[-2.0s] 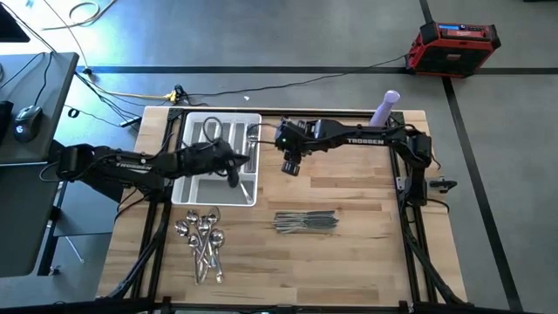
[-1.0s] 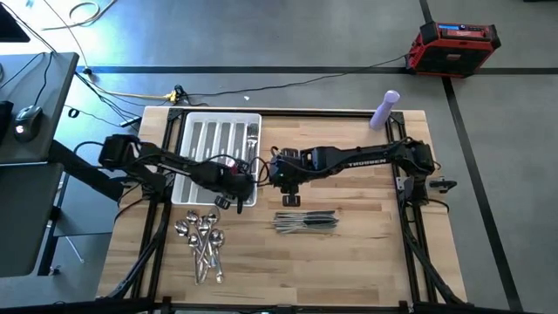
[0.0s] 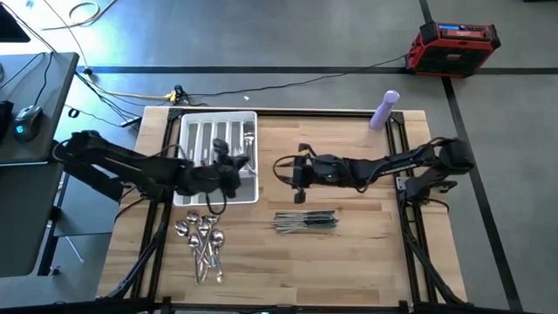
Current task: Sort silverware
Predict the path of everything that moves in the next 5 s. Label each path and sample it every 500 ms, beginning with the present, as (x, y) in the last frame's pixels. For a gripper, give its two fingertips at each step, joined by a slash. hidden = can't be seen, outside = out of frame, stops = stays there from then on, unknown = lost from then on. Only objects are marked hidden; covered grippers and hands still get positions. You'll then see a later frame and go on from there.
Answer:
silver fork: (240, 164) (248, 166) (254, 168) (253, 163) (251, 153) (249, 150) stops
robot's left gripper: (249, 157)/(249, 157) (259, 165)/(259, 165) (259, 166)/(259, 166) (256, 165)/(256, 165) (232, 158)/(233, 162) (222, 156)/(225, 159) (220, 158)/(222, 161) (220, 158)/(222, 162) (220, 159)/(222, 163) (220, 160)/(222, 164) (220, 165)/(222, 169)
robot's right gripper: (276, 175)/(276, 167) (268, 187)/(268, 179) (256, 184)/(255, 176) (257, 177)/(257, 177) (253, 164)/(253, 164) (242, 151)/(242, 151) (245, 153)/(245, 153) (252, 155)/(253, 145) (244, 150)/(246, 133) (256, 155)/(258, 139) (268, 187)/(265, 171)

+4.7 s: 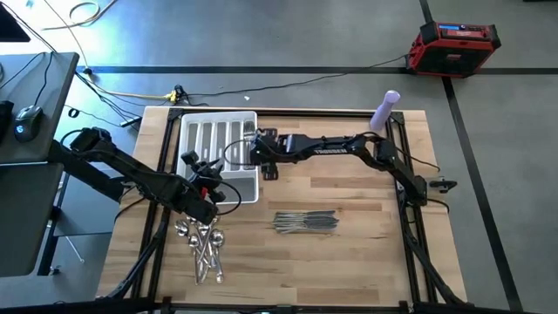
silver table knife: (305, 222) (305, 222) (305, 222) (305, 222) (305, 222) (305, 222) (305, 222) (304, 221) (273, 205) (243, 166) (236, 149)
robot's left gripper: (220, 160)/(222, 164) (220, 167)/(222, 171) (253, 190)/(254, 195) (278, 211)/(278, 216) (295, 230)/(293, 238) (295, 221)/(292, 232) (292, 223)/(291, 232) (291, 227)/(291, 227) (290, 218)/(290, 218) (227, 160)/(227, 160) (226, 156)/(226, 156)
robot's right gripper: (261, 162)/(261, 146) (283, 203)/(280, 187) (309, 235)/(306, 220) (315, 225)/(316, 209) (332, 231)/(338, 215) (333, 245)/(338, 229) stops

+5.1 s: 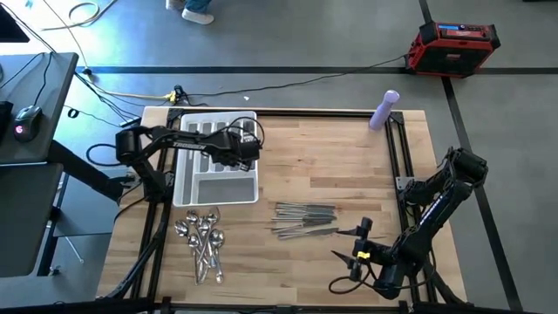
robot's left gripper: (228, 156)/(229, 156) (231, 156)/(238, 160) (286, 212)/(286, 222) (288, 229)/(288, 240) (289, 232)/(289, 236) (291, 232)/(291, 232) (291, 235)/(291, 237) (285, 228)/(286, 237) (285, 240)/(285, 241) (287, 239)/(287, 240) (280, 237)/(282, 248)
robot's right gripper: (331, 250)/(336, 233) (331, 252)/(335, 235) (333, 257)/(336, 239) (332, 255)/(336, 237) (332, 256)/(336, 238) (332, 257)/(335, 239) (332, 258)/(335, 240) (333, 261)/(335, 243) stops

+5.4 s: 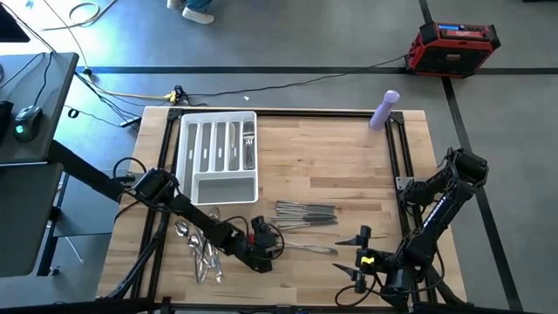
robot's left gripper: (280, 237)/(282, 249) (285, 240)/(286, 250) (288, 248)/(288, 250) (288, 245)/(288, 245) (283, 242)/(283, 242) stops
robot's right gripper: (332, 263)/(335, 244) (332, 263)/(335, 244) (333, 263)/(335, 245) (328, 263)/(330, 245) (327, 258)/(326, 242) (331, 250)/(331, 235) (330, 244)/(331, 239) (331, 246)/(331, 245) (333, 253)/(334, 242) (333, 254)/(334, 245) (326, 256)/(328, 248)

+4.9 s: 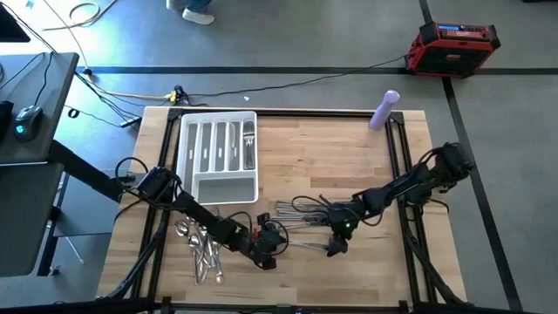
silver table knife: (307, 245) (306, 245) (304, 242) (303, 245) (302, 249) (301, 251) (299, 252) (297, 253) (298, 254) stops
robot's left gripper: (282, 241)/(282, 241) (283, 237)/(283, 237) (284, 230)/(284, 230) (284, 230)/(284, 230) (277, 238)/(277, 238) (276, 240)/(276, 240) (277, 233)/(277, 233) (287, 251)/(287, 251) (297, 260)/(296, 261) (306, 260)/(306, 260) (310, 258)/(310, 258)
robot's right gripper: (327, 256)/(329, 248) (327, 258)/(329, 250) (327, 256)/(329, 250) (323, 253)/(325, 249) (327, 257)/(328, 252) (324, 258)/(324, 252) (326, 260)/(326, 252) (322, 265)/(321, 250) (318, 271)/(321, 259) (311, 275)/(315, 264) (313, 269)/(316, 261)

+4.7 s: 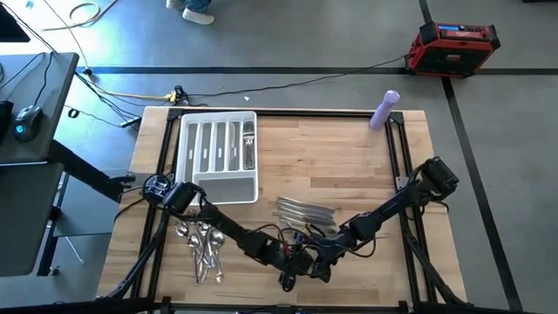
silver table knife: (302, 255) (302, 255) (302, 255) (299, 256) (296, 256) (284, 253) (256, 237) (225, 189) (228, 159) (232, 155) (234, 154)
robot's left gripper: (308, 259)/(308, 259) (311, 258)/(311, 258) (300, 255)/(300, 257) (292, 239)/(290, 248) (283, 249)/(282, 253) (280, 249)/(280, 249) (253, 235)/(253, 235) (223, 164)/(223, 164) (232, 155)/(232, 155) (232, 159)/(233, 159) (236, 156)/(243, 158)
robot's right gripper: (309, 275)/(313, 264) (315, 265)/(317, 261) (317, 262)/(317, 262) (317, 263)/(317, 263) (317, 262)/(317, 262) (315, 269)/(316, 262) (338, 243)/(341, 228) (334, 232)/(342, 221) (329, 239)/(336, 227) (329, 240)/(336, 228) (332, 243)/(338, 231)

